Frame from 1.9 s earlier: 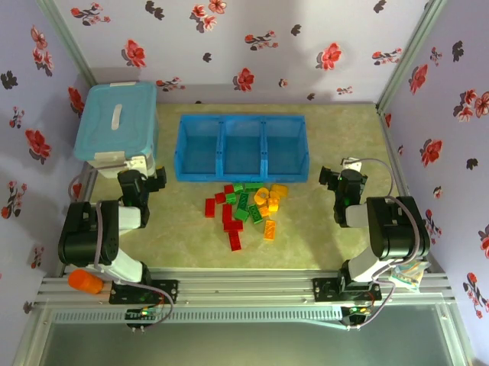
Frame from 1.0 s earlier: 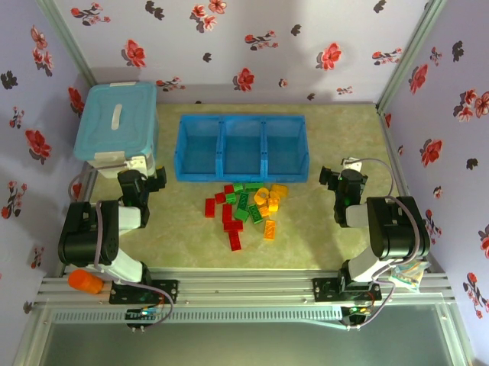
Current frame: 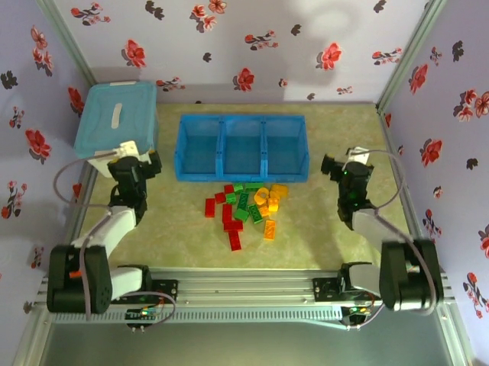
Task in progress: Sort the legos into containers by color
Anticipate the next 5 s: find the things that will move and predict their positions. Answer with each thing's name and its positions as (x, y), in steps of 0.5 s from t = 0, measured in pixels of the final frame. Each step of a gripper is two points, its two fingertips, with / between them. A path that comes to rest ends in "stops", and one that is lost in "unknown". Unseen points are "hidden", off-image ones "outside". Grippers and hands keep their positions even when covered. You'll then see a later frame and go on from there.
long red brick: (209, 207) (209, 207) (209, 207) (209, 207) hidden hidden hidden hidden (202, 149) stops
robot's left gripper: (117, 157)/(145, 147) (164, 174)/(187, 166) (201, 196)/(218, 195) (205, 203)/(220, 202) (208, 204)/(218, 203) (205, 189)/(212, 188) (190, 151)/(196, 149) (181, 143)/(204, 139) (168, 169)/(190, 163) (165, 181)/(186, 174) (173, 190)/(194, 184)
robot's right gripper: (335, 151)/(363, 158) (320, 157)/(343, 167) (303, 175)/(323, 181) (298, 179)/(318, 183) (298, 179)/(317, 183) (300, 178)/(318, 183) (295, 182)/(312, 185) (297, 186)/(310, 188) (299, 176)/(308, 178) (299, 171)/(307, 173) (275, 179)/(291, 179)

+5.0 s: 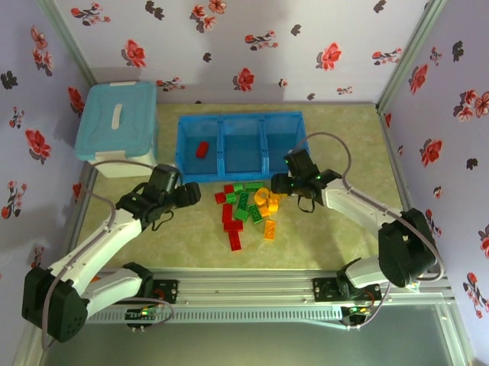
small yellow brick: (273, 204) hidden hidden hidden hidden (276, 153) stops
robot's left gripper: (173, 190)/(194, 184) (175, 197)/(196, 191) (175, 198)/(195, 191) (175, 199)/(196, 193) (180, 203)/(200, 198) (192, 197)/(212, 194) (214, 189)/(233, 187) (224, 190)/(240, 190) (229, 192)/(237, 192) (230, 185)/(238, 185) (235, 158)/(244, 158)
robot's right gripper: (274, 179)/(291, 180) (264, 196)/(278, 196) (268, 198)/(276, 198) (279, 171)/(287, 171) (281, 147)/(294, 147) (279, 151)/(296, 151) (290, 173)/(307, 175) (294, 179)/(310, 181) (298, 180)/(312, 183) (300, 181)/(314, 183) (302, 184)/(315, 186)

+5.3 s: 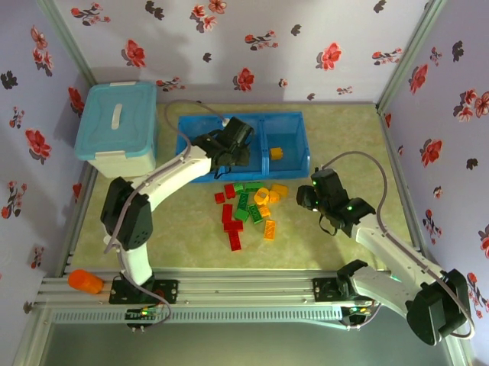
long yellow brick: (270, 230) (270, 230) (270, 230) (270, 230) (270, 230) hidden hidden hidden hidden (291, 147) (288, 163)
robot's left gripper: (235, 148)/(243, 148) (227, 141)/(246, 141) (210, 148)/(230, 147) (194, 183)/(213, 181) (185, 200)/(203, 196) (183, 203)/(201, 200) (184, 206)/(202, 203) (182, 211)/(200, 207) (179, 215)/(196, 211) (192, 218)/(209, 216) (215, 223)/(233, 223)
robot's right gripper: (302, 186)/(315, 189) (300, 189)/(313, 191) (290, 194)/(304, 195) (270, 209)/(285, 208) (260, 225)/(275, 223) (264, 226)/(274, 225) (255, 206)/(261, 205) (245, 159)/(251, 158) (246, 151)/(251, 150) (293, 137)/(298, 137) (283, 143)/(300, 144)

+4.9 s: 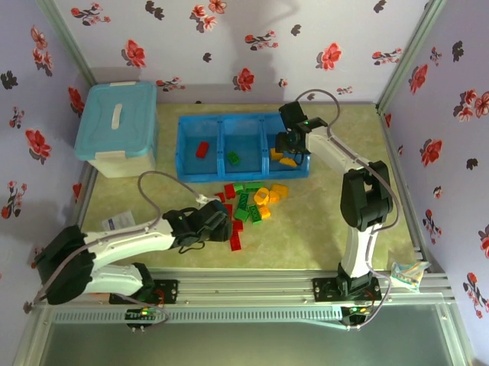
long red brick: (235, 240) (235, 240) (236, 242) (239, 234) (224, 204) (204, 168) (194, 154) stops
robot's left gripper: (212, 222)/(230, 222) (232, 230)/(250, 231) (236, 233)/(249, 234) (240, 227)/(249, 228) (217, 175)/(226, 174) (183, 145)/(194, 143) (173, 148)/(196, 142) (161, 196)/(181, 188) (160, 206)/(179, 198) stops
robot's right gripper: (282, 141)/(299, 142) (285, 150)/(303, 151) (290, 166)/(306, 168) (293, 176)/(309, 178) (293, 191)/(308, 193) (273, 202)/(289, 202) (248, 199)/(264, 196) (212, 210)/(226, 205) (212, 210)/(226, 206) (215, 208)/(223, 206) (205, 195)/(210, 193)

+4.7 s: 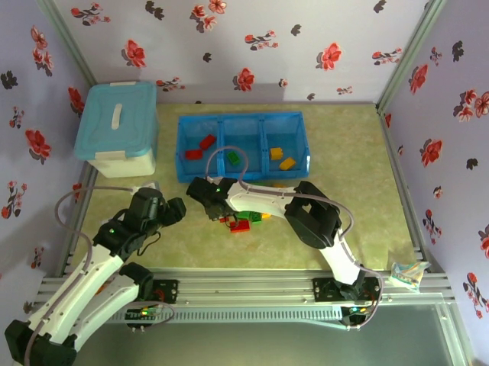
long red brick: (225, 213) hidden hidden (212, 149) stops
long red brick: (240, 226) (240, 226) (240, 226) (240, 226) (240, 226) (240, 228) (226, 254) (221, 266) stops
robot's left gripper: (160, 206)/(178, 198) (157, 208)/(176, 200) (159, 212)/(177, 205) (204, 213)/(225, 214) (232, 213)/(254, 220) (238, 217)/(258, 225) (237, 221)/(250, 225) (224, 216)/(246, 222) (223, 247)/(244, 258) (219, 255)/(237, 264) (222, 258)/(233, 263)
robot's right gripper: (214, 207)/(220, 206) (196, 171)/(202, 169) (195, 145)/(211, 141) (236, 157)/(256, 154) (273, 171)/(295, 171) (279, 175)/(300, 177) (279, 176)/(300, 178) (280, 177)/(300, 179) (281, 182)/(301, 184) (284, 186)/(304, 188) (285, 187)/(304, 189)

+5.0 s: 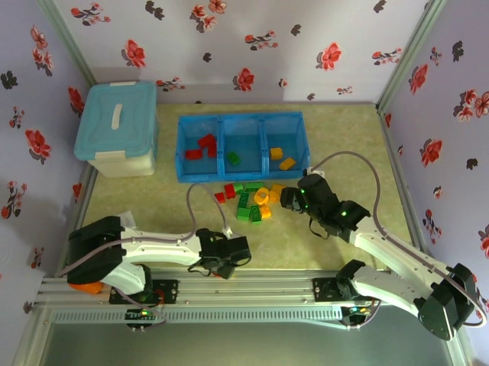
long red brick: (193, 154) (193, 154) (193, 154) (193, 144) stops
long red brick: (221, 268) hidden hidden (201, 165) stops
small green brick: (243, 214) (243, 214) (243, 214) (243, 214) (243, 214) (243, 214) hidden hidden hidden (238, 136) (238, 136)
robot's left gripper: (222, 258)/(233, 263) (213, 209)/(221, 209) (181, 136)/(191, 134) (173, 144)/(200, 139) (165, 185)/(190, 178) (165, 187)/(189, 181) (166, 188)/(189, 182) (193, 203)/(216, 202) (228, 213)/(251, 215) (251, 211)/(269, 213) (250, 214)/(262, 216)
robot's right gripper: (285, 187)/(304, 189) (286, 187)/(305, 189) (277, 185)/(296, 186) (249, 185)/(269, 182) (234, 210)/(251, 200) (229, 217)/(243, 207) (231, 215)/(237, 211) (239, 135)/(246, 133) (237, 141)/(264, 133) (265, 156)/(293, 151) (271, 154)/(299, 152)

